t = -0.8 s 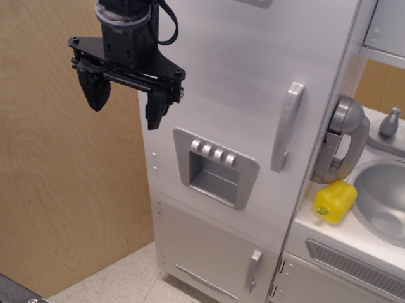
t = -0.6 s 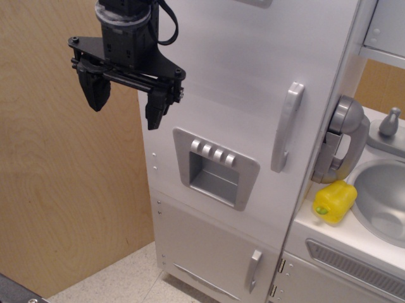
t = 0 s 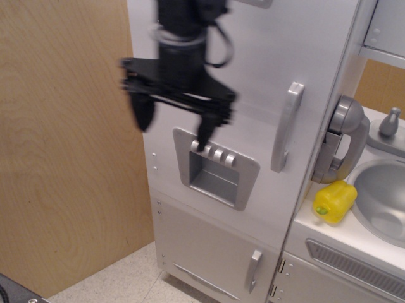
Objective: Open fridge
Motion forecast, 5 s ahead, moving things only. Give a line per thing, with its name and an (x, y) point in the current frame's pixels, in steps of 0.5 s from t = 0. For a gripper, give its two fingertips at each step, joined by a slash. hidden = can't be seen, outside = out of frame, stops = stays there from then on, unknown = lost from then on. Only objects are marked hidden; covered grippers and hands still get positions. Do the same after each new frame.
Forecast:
white fridge door with ice dispenser: (230, 100) (230, 100) (230, 100) (230, 100) (230, 100) (225, 104) (220, 108) (214, 112) stops
black two-finger gripper: (144, 131)/(201, 151) (231, 141)/(286, 160) (264, 135)/(318, 153) (268, 127)/(319, 145) (273, 127)/(301, 137) (258, 138)/(281, 147) (243, 150)/(261, 158) (217, 158)/(254, 174) (258, 178)/(311, 207) (319, 191)/(378, 226) (337, 162)/(393, 194)

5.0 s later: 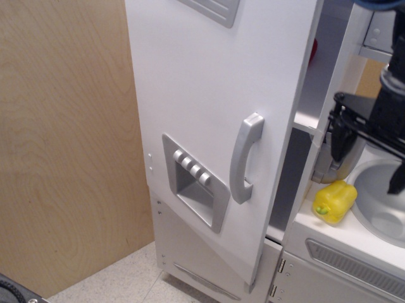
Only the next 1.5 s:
white fridge door with ice dispenser: (213, 113) (204, 118) (184, 125) (156, 134)
black two-finger gripper: (337, 162)/(393, 194) (295, 159)/(346, 195) (242, 155)/(290, 192) (188, 150)/(237, 186)

